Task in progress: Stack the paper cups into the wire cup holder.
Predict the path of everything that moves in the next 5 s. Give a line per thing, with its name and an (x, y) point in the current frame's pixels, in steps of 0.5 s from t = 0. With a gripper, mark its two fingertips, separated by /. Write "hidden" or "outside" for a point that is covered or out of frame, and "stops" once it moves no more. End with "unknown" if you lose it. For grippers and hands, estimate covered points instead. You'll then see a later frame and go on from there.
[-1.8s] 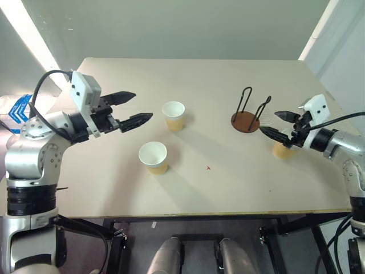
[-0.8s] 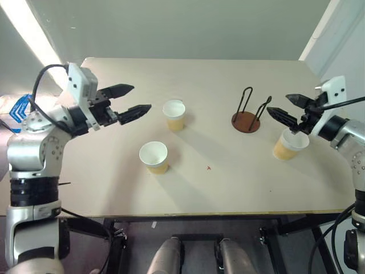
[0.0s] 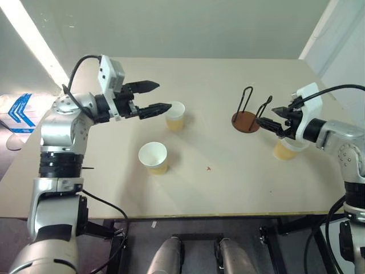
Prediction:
wire cup holder with brown base: (249, 114) (249, 114) (249, 114) (241, 122) (223, 142) (214, 154) (212, 158) stops
left gripper: (160, 85)/(172, 105) (162, 86)/(174, 106) (163, 86)/(174, 106) (163, 94)/(173, 115) (165, 112)/(168, 137) (167, 122)/(169, 148) (169, 127)/(170, 152) (162, 129)/(164, 156) (158, 136)/(157, 164) (157, 144)/(152, 173) (156, 146)/(149, 174)
right gripper: (271, 110)/(255, 119) (270, 109)/(252, 116) (260, 111)/(250, 116) (248, 121)/(244, 123) (231, 140)/(230, 143) (224, 151)/(222, 155) (229, 155)/(227, 165) (247, 144)/(241, 163) (248, 140)/(241, 159) (247, 138)/(240, 158) (247, 136)/(239, 156)

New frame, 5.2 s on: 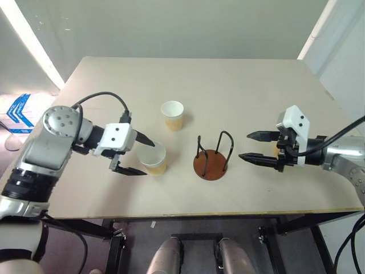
wire cup holder with brown base: (212, 158) (212, 158) (212, 158) (212, 158) (214, 158) (217, 159) (220, 160) (220, 160) (220, 160) (217, 159) (217, 159)
yellow and white paper cup: (154, 158) (154, 158) (156, 156) (158, 151) (187, 135) (216, 123) (226, 150) (220, 156) (220, 156) (217, 155) (217, 155)
yellow and white paper cup: (290, 144) (290, 144) (290, 144) (290, 144) (291, 145) (294, 146) (299, 148) (299, 148) (298, 147) (295, 145) (281, 138)
yellow and white paper cup: (174, 116) (174, 116) (174, 116) (174, 116) (176, 116) stops
left gripper: (155, 146)/(147, 174) (166, 150)/(155, 176) (158, 159)/(158, 167) (157, 158)/(159, 163) (184, 138)/(187, 147) (212, 122)/(215, 134) (237, 135)/(229, 146) (240, 84)/(225, 120) (202, 83)/(208, 112) (198, 94)/(205, 123) (180, 117)/(180, 143)
right gripper: (246, 136)/(238, 155) (243, 124)/(235, 147) (245, 120)/(236, 144) (248, 114)/(238, 139) (250, 124)/(242, 150) (249, 136)/(242, 163) (255, 135)/(247, 161) (274, 129)/(261, 151) (305, 139)/(296, 159) (297, 139)/(291, 156) (285, 138)/(276, 146)

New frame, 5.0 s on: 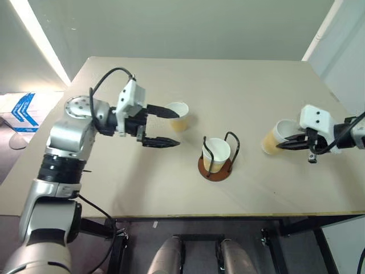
yellow and white paper cup: (281, 138) (240, 114) (232, 130) (221, 139) (215, 152) stops
yellow and white paper cup: (179, 116) (175, 116) (175, 116) (175, 116) (175, 116) (175, 116) (175, 116) (176, 115) (178, 119) (185, 113) (205, 112)
left gripper: (180, 117)/(180, 143) (173, 118)/(173, 144) (182, 118)/(178, 147) (182, 116)/(179, 146) (182, 111)/(181, 141) (182, 98)/(183, 125) (180, 108)/(176, 129) (177, 115)/(175, 125) (178, 122)/(179, 128) (181, 117)/(186, 128) (199, 114)/(204, 129)
right gripper: (285, 138)/(276, 146) (246, 119)/(237, 131) (236, 136)/(232, 146) (225, 145)/(222, 153) (214, 129)/(219, 149) (235, 95)/(229, 114) (237, 108)/(232, 127) (239, 107)/(234, 127) (242, 113)/(237, 131) (251, 127)/(247, 148) (260, 139)/(257, 163)

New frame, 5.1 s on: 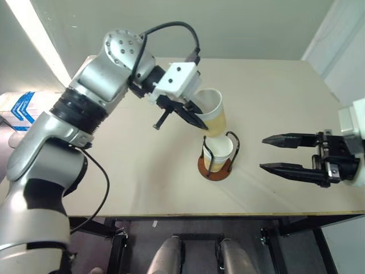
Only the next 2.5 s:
yellow and white paper cup: (209, 112) (218, 128) (220, 143) (221, 149) stops
left gripper: (204, 114)/(208, 130) (223, 119)/(219, 137) (239, 121)/(226, 143) (234, 102)/(216, 132) (191, 96)/(179, 120) (148, 91)/(142, 108)
right gripper: (262, 141)/(259, 166) (266, 132)/(262, 157) (267, 126)/(262, 150) (271, 122)/(264, 143) (277, 116)/(267, 130) (284, 110)/(271, 117)

